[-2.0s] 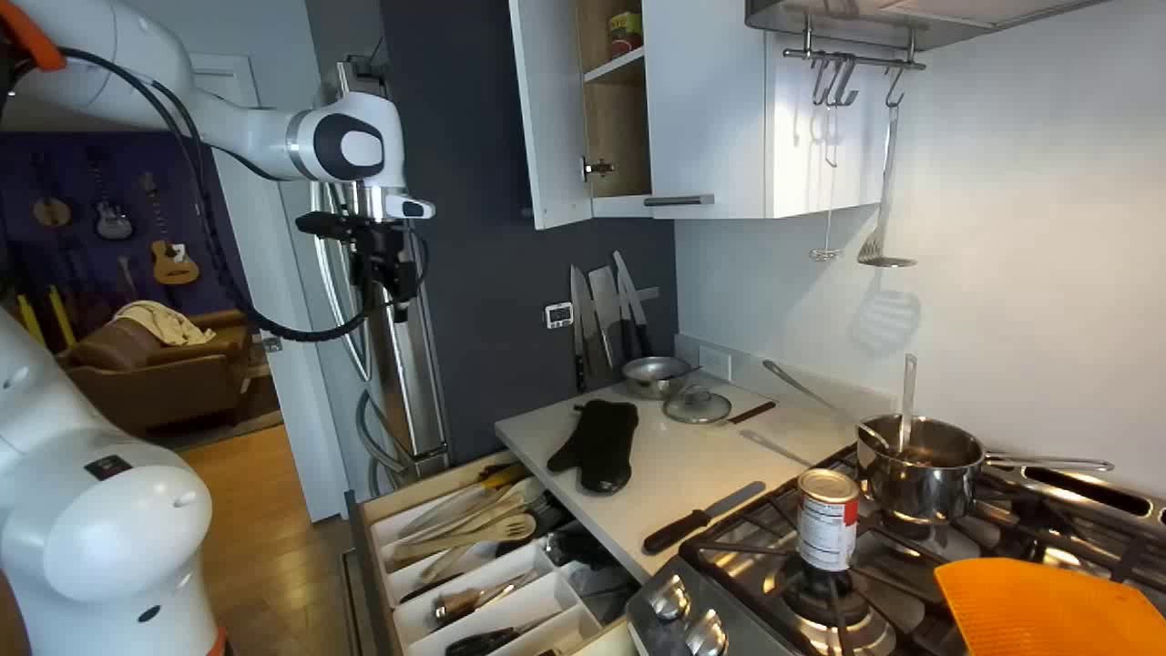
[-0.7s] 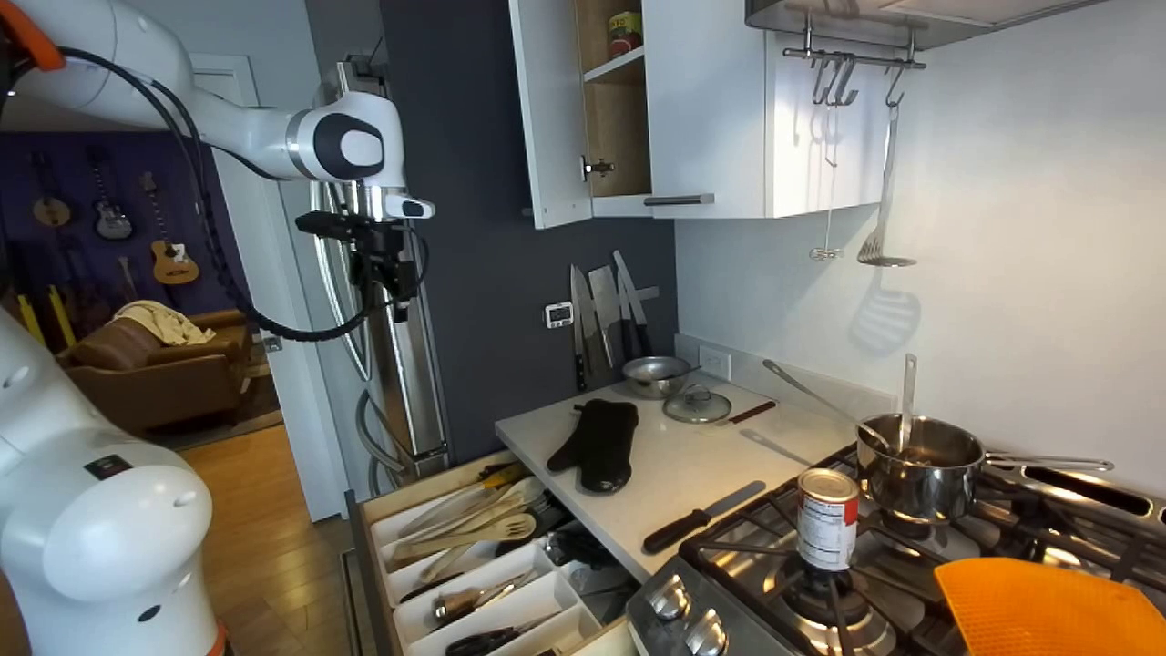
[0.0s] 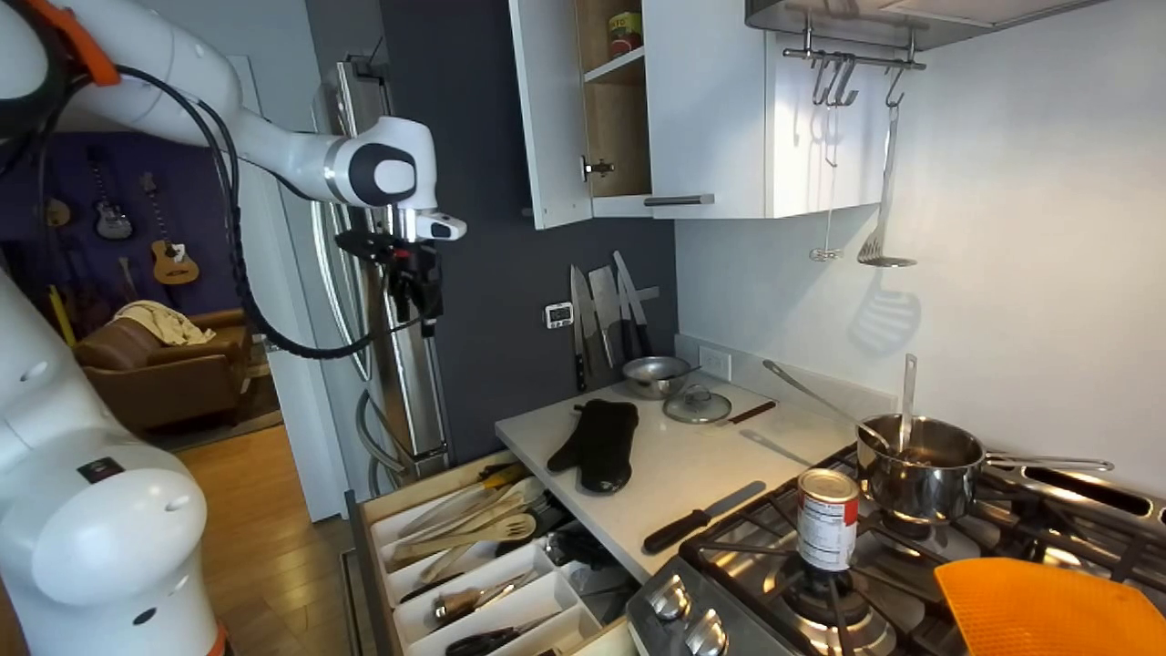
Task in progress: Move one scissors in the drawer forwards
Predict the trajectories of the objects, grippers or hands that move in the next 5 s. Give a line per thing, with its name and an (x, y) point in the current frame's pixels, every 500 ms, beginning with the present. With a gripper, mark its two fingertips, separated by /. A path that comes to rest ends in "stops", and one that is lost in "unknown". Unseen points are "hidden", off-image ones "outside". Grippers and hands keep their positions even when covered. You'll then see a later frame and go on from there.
gripper: (430, 337)/(407, 323) (477, 397)/(464, 377) (520, 454)/(516, 425) (518, 496)/(517, 463) (517, 494)/(516, 460) (501, 539)/(513, 500) (522, 550)/(535, 506) (538, 568)/(547, 523) (546, 558)/(552, 513) (565, 559)/(562, 513) (573, 565)/(557, 521)

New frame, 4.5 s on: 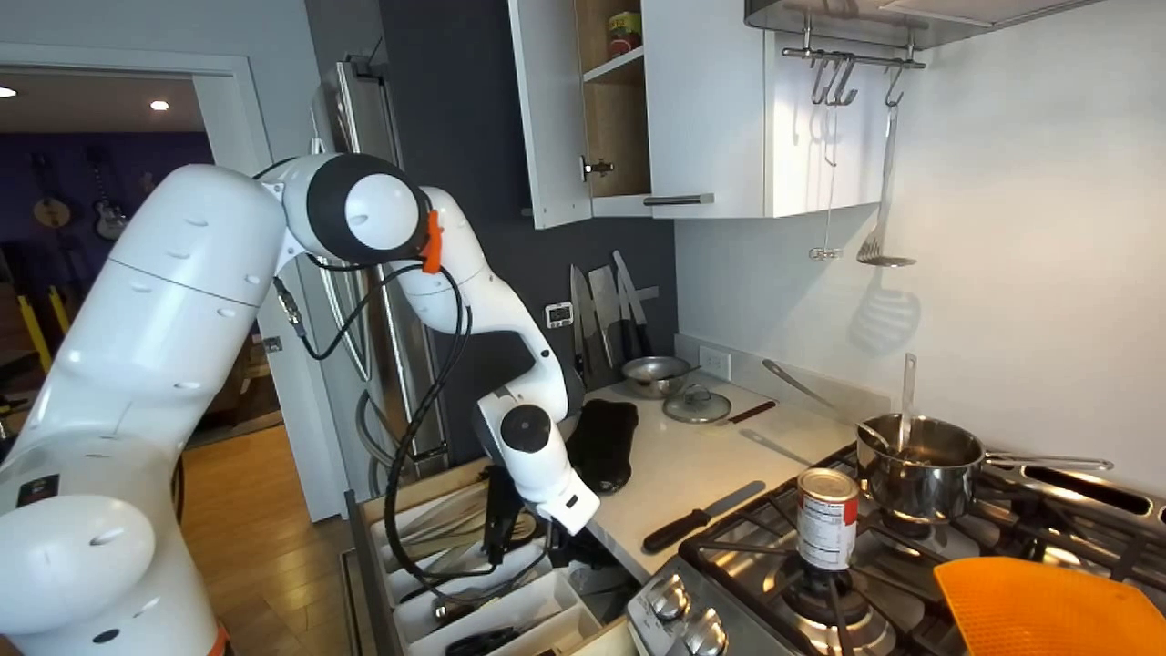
gripper: (564, 558)/(562, 512) (573, 565)/(559, 521) (572, 562)/(554, 519) (588, 544)/(569, 514) (594, 546)/(587, 537) (581, 548)/(581, 547) (570, 540)/(570, 539) (573, 540)/(573, 540) (587, 542)/(587, 542) stops

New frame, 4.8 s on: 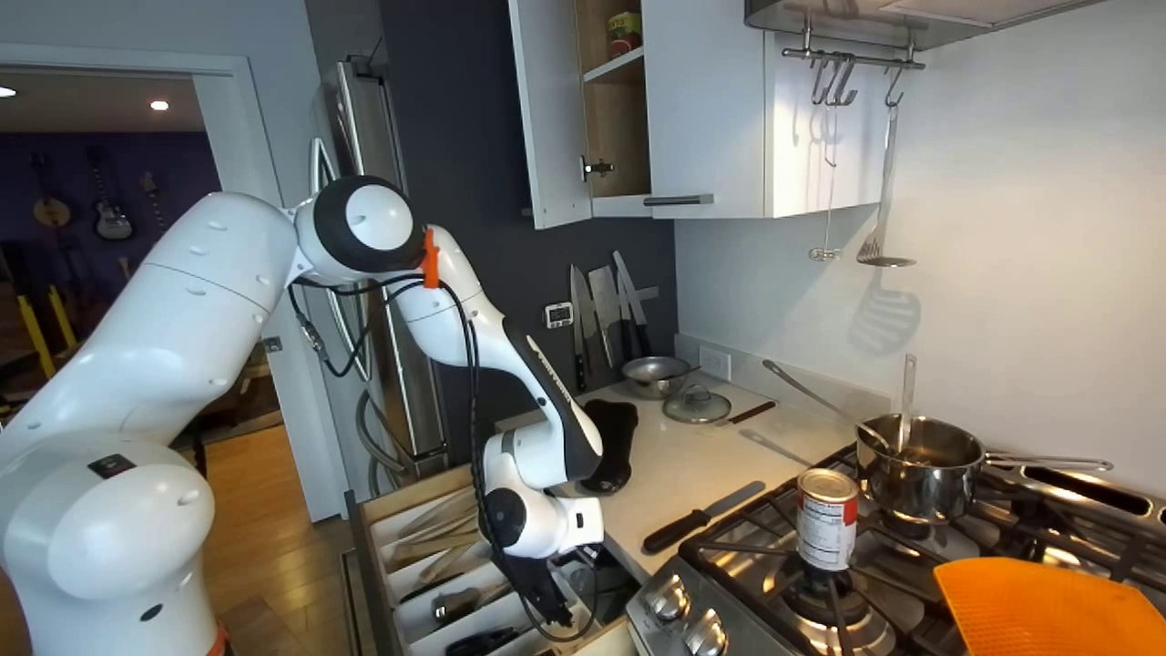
black-handled scissors: (494, 638) (494, 638) (494, 638) (494, 638) (494, 638) (494, 638) (494, 638) (494, 638) (521, 620) (537, 609) (534, 609)
gripper: (585, 537)/(584, 537) (584, 535)/(583, 535) (581, 534)/(581, 533) (585, 535)/(585, 535) (589, 539)/(589, 538) (579, 551)/(579, 551) (570, 563)/(570, 563) (562, 577)/(561, 576) (519, 623)/(519, 622) (515, 626)/(514, 626) (499, 633)/(498, 632)

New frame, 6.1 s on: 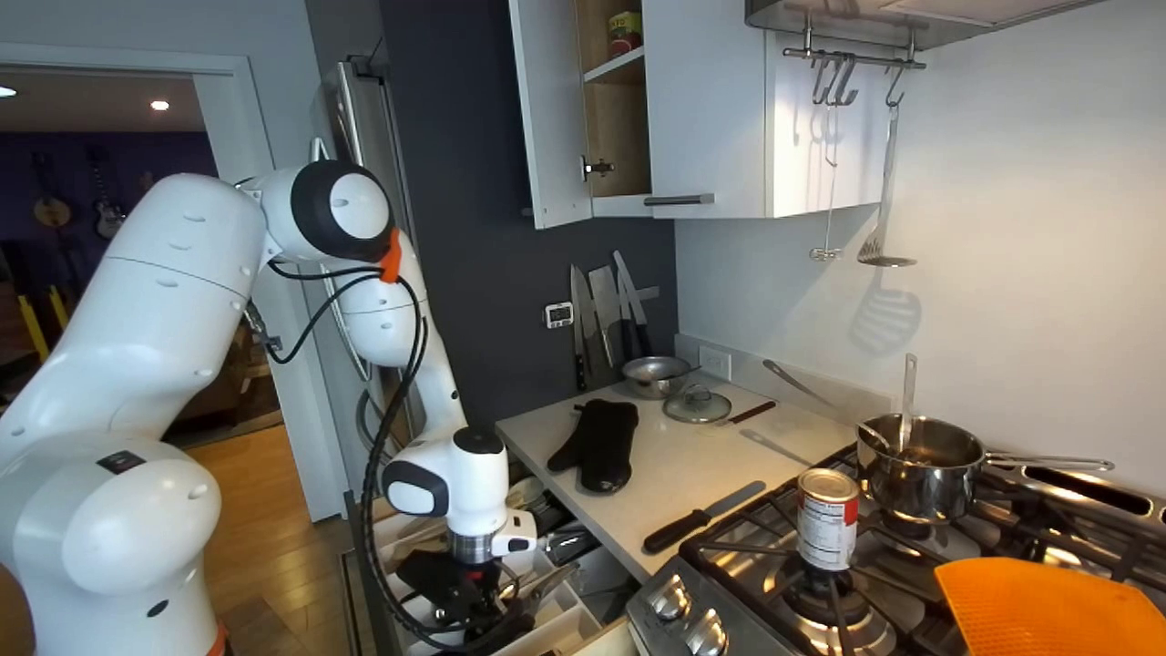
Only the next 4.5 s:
gripper: (475, 639)/(475, 638) (470, 644)/(469, 644) (466, 638)/(466, 638) (468, 602)/(467, 602) (477, 588)/(477, 588) (488, 592)/(487, 592) (471, 618)/(466, 614) (498, 605)/(473, 582) (516, 572)/(485, 541) (532, 562)/(498, 534)

